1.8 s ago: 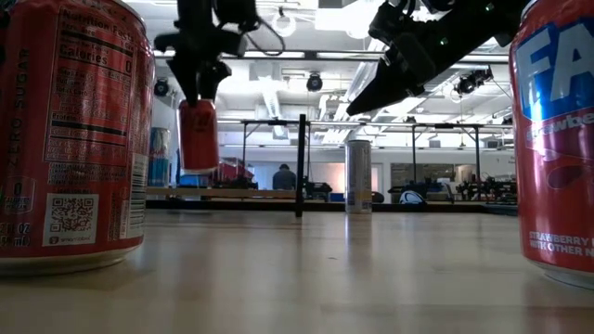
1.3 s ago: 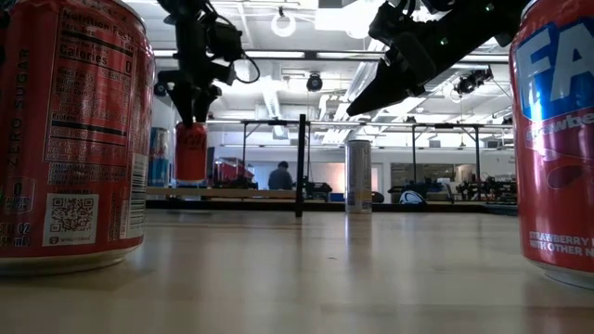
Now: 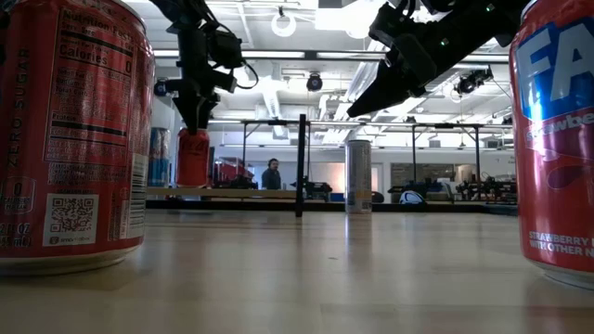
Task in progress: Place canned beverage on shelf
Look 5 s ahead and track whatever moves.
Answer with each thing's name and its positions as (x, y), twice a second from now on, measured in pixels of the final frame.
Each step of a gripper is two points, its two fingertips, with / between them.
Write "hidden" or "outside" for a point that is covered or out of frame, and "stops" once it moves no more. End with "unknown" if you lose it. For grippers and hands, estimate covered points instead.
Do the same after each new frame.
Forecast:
robot's left gripper: (203, 134)/(194, 134) (203, 132)/(194, 134) (207, 95)/(205, 97) (237, 121)/(239, 121) (216, 143)/(217, 143) (205, 150)/(205, 150) (186, 158)/(186, 158) (183, 157)/(183, 157) (180, 152)/(180, 152) (217, 155)/(217, 155) (199, 157)/(199, 157)

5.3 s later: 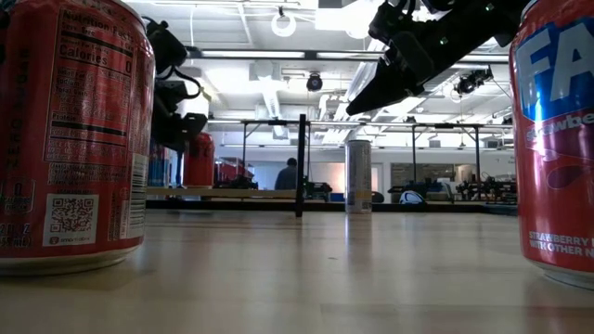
robot's left gripper: (185, 150)/(185, 150) (186, 149)/(186, 149) (181, 146)/(181, 146) (183, 141)/(183, 141) (191, 133)/(191, 133) (203, 146)/(203, 146) (190, 150)/(190, 150) (210, 142)/(210, 142) (222, 148)/(222, 148) (210, 155)/(210, 155) (191, 156)/(191, 156)

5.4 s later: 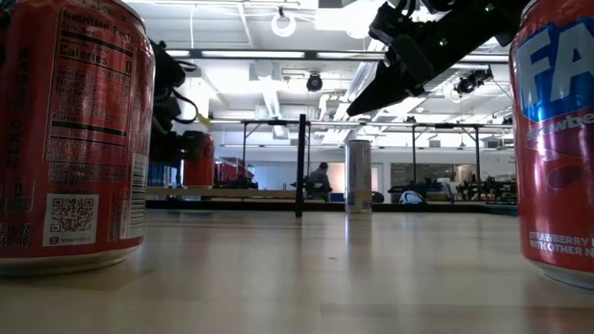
robot's left gripper: (179, 164)/(179, 164) (184, 157)/(184, 157) (184, 152)/(184, 152) (190, 128)/(190, 128) (218, 121)/(218, 121) (245, 139)/(245, 139) (231, 156)/(231, 156) (221, 153)/(221, 153) (207, 152)/(207, 152) (214, 127)/(214, 127) (204, 107)/(204, 107)
robot's right gripper: (347, 113)/(347, 113) (347, 113)/(347, 113) (347, 113)/(347, 113) (347, 114)/(347, 114) (338, 99)/(338, 99) (341, 104)/(341, 104) (341, 104)/(341, 104) (342, 105)/(342, 105) (342, 106)/(342, 106) (345, 110)/(345, 110) (347, 101)/(347, 101)

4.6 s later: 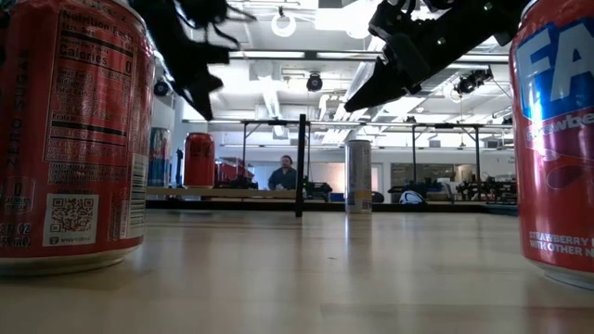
slim silver can: (358, 176) (358, 176) (358, 176) (358, 176) (359, 176) (361, 164) (363, 144) (323, 131) (286, 145) (265, 159) (266, 159)
robot's left gripper: (211, 119)/(211, 119) (204, 108)/(204, 108) (203, 115)/(203, 115) (205, 113)/(205, 113) (204, 112)/(204, 112) (206, 109)/(206, 109) (200, 120)/(200, 120) (202, 101)/(202, 101) stops
robot's right gripper: (344, 109)/(344, 109) (348, 103)/(348, 103) (349, 105)/(354, 106) (342, 134)/(367, 133) (342, 146)/(368, 145) (344, 154)/(364, 153) (335, 130)/(348, 128) (305, 64)/(297, 75) (284, 107)/(280, 112) (271, 93)/(274, 102) (267, 61)/(268, 64)

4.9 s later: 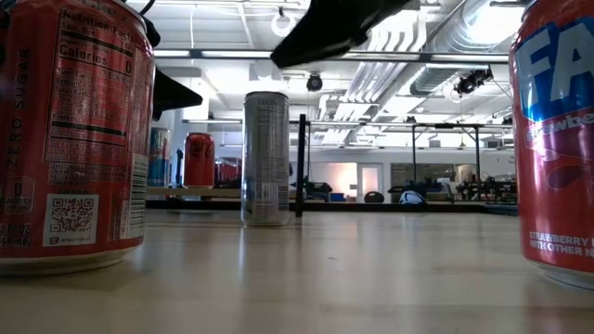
slim silver can: (265, 159) (266, 160) (271, 161) (275, 163) (277, 163) (277, 163) (277, 163) (276, 163) (269, 148) (253, 90) (238, 114)
robot's left gripper: (203, 101)/(203, 101) (207, 94)/(207, 94) (208, 90)/(208, 90) (208, 87)/(208, 87) stops
robot's right gripper: (273, 60)/(276, 66) (262, 124)/(263, 124) (301, 115)/(301, 115) (275, 135)/(275, 135) (305, 111)/(306, 111) (278, 88)/(297, 92) (265, 96)/(293, 104) (257, 109)/(285, 116) (247, 104)/(265, 110) (242, 25)/(248, 35) (236, 59)/(237, 66)

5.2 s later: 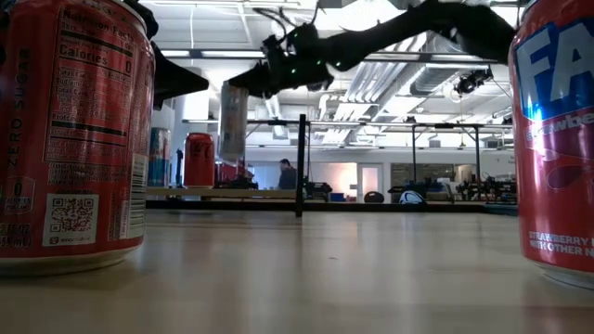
slim silver can: (232, 123) (239, 140) (239, 153) stops
robot's left gripper: (210, 85)/(210, 85) (210, 84)/(210, 84) (210, 82)/(210, 82) (210, 82)/(210, 82) (210, 82)/(210, 82) (210, 80)/(210, 80) (208, 79)/(208, 79) (207, 76)/(207, 76) (195, 36)/(195, 36) (189, 45)/(189, 45) (188, 52)/(188, 52)
robot's right gripper: (228, 79)/(228, 85) (232, 100)/(232, 105) (232, 116)/(232, 121) (225, 116)/(229, 120) (236, 81)/(239, 88) (223, 69)/(223, 69) (240, 73)/(240, 73) (326, 47)/(326, 47) outside outside outside/(542, 0)

